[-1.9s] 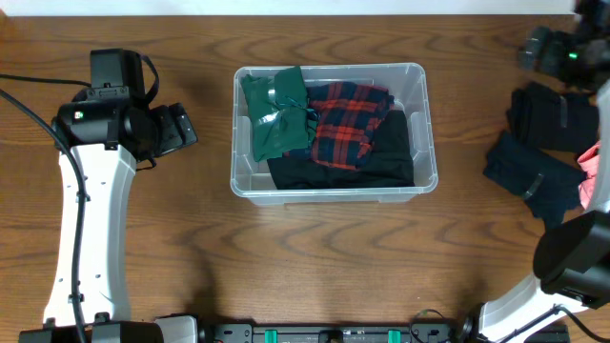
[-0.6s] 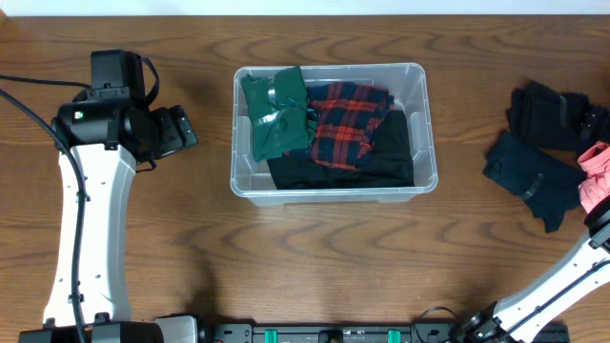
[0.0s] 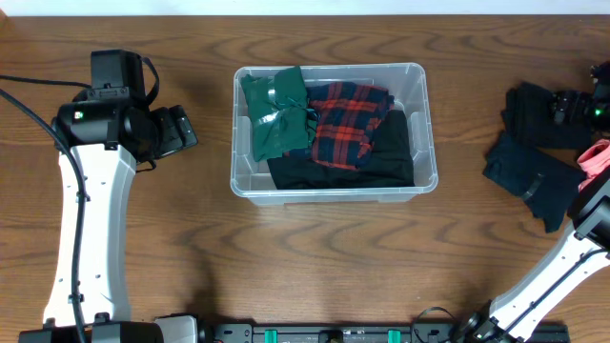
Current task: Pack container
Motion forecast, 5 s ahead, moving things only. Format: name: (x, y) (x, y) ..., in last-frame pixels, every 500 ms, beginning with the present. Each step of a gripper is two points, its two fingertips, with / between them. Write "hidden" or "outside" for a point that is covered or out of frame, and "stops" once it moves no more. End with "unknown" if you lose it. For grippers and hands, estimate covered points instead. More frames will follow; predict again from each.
black taped garment bundle: (550, 116) (550, 117) (552, 120) (549, 118) (548, 117) (546, 117) (545, 116) (546, 115) (540, 107) (508, 84) (433, 80)
robot's right gripper: (553, 105)/(588, 113) (558, 110)/(592, 127) (558, 114)/(591, 133) (559, 115)/(580, 129) (554, 111)/(580, 128) (572, 117)/(597, 136) (574, 118)/(596, 133) (560, 121)/(576, 130) (566, 121)/(568, 122) (545, 64)/(546, 64) (452, 40)/(453, 41)

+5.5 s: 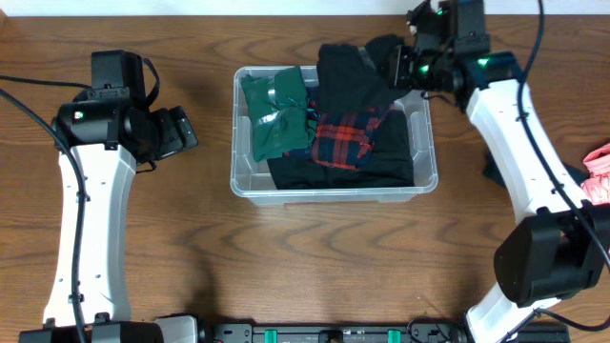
black taped garment bundle: (358, 76) (359, 97) (365, 99) (365, 99) (366, 103) stops
robot's right gripper: (386, 68)/(387, 68) (370, 86)/(398, 90) (392, 62)/(406, 61) (352, 76)/(352, 76) (347, 99)/(347, 99) (373, 77)/(383, 75) (432, 87)/(457, 90) (547, 123)/(584, 157) (573, 174)/(601, 212) (558, 185)/(584, 216) (555, 190)/(573, 213)

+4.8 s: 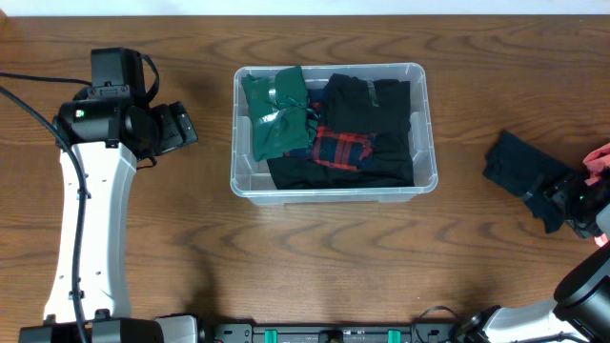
navy taped garment bundle: (535, 178) (535, 178) (528, 166) (535, 113) (443, 92) (326, 81) (310, 116) (294, 150) (291, 157) stops
robot's right gripper: (554, 191)/(575, 217) (555, 189)/(566, 203) (554, 183)/(555, 184) (558, 106)/(558, 106) (490, 36)/(490, 36) (341, 70)/(341, 70) (291, 103)/(292, 103) (284, 143)/(311, 150) (307, 140)/(323, 135) (317, 133)/(317, 133) (318, 155)/(318, 155)

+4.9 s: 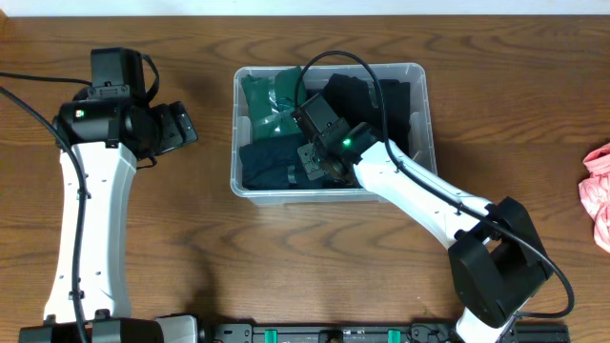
pink shirt: (601, 195) (601, 195) hidden (601, 195) (601, 195) (601, 195) (601, 195) (597, 186) (574, 147) (507, 92) (407, 85)
robot's left gripper: (133, 149)/(183, 130) (132, 148)/(183, 130) (132, 144)/(182, 125) (132, 144)/(182, 125) (133, 146)/(183, 128) (123, 146)/(174, 128) (121, 144)/(172, 126) stops
robot's right gripper: (318, 155)/(318, 155) (333, 113)/(347, 110) (521, 104)/(559, 126) outside outside outside outside outside (578, 178)/(578, 178) (544, 68)/(544, 68) (418, 78)/(418, 78)

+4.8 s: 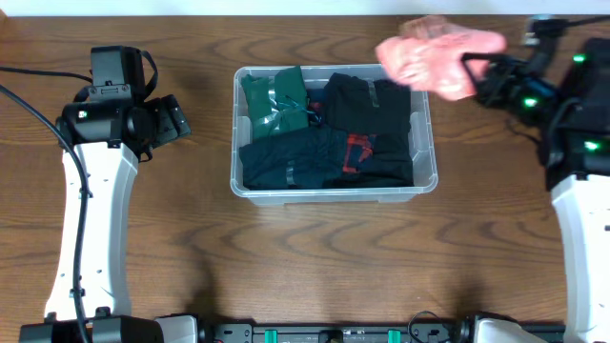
pink shirt: (439, 57) (342, 141) (364, 146) (369, 149) (374, 153) stops
robot's right gripper: (465, 57)/(465, 57) (372, 130)/(372, 130) (396, 133)/(396, 133) (402, 149)/(431, 145) (435, 102)/(435, 102) (405, 158)/(405, 158) (402, 128)/(402, 128) (355, 137)/(355, 137) (350, 147)/(350, 147) (457, 71)/(489, 72) (527, 80)/(580, 96)

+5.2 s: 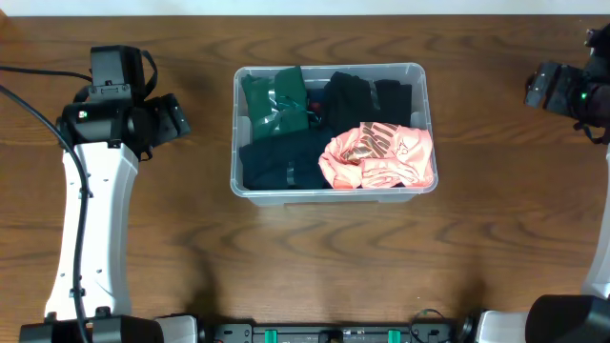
robot's left gripper: (120, 139)/(171, 120) (120, 139)/(171, 120) (97, 128)/(156, 105) (107, 140)/(163, 122) (138, 177)/(188, 166) (149, 191)/(196, 181) (156, 197)/(203, 189) stops
robot's right gripper: (531, 82)/(585, 98) (532, 82)/(586, 98) (532, 82)/(586, 98) (532, 82)/(586, 99) (532, 82)/(586, 99) (532, 82)/(586, 99) (532, 82)/(586, 99) (532, 82)/(586, 99) (532, 82)/(586, 99) (516, 80)/(572, 92) (491, 84)/(557, 81)

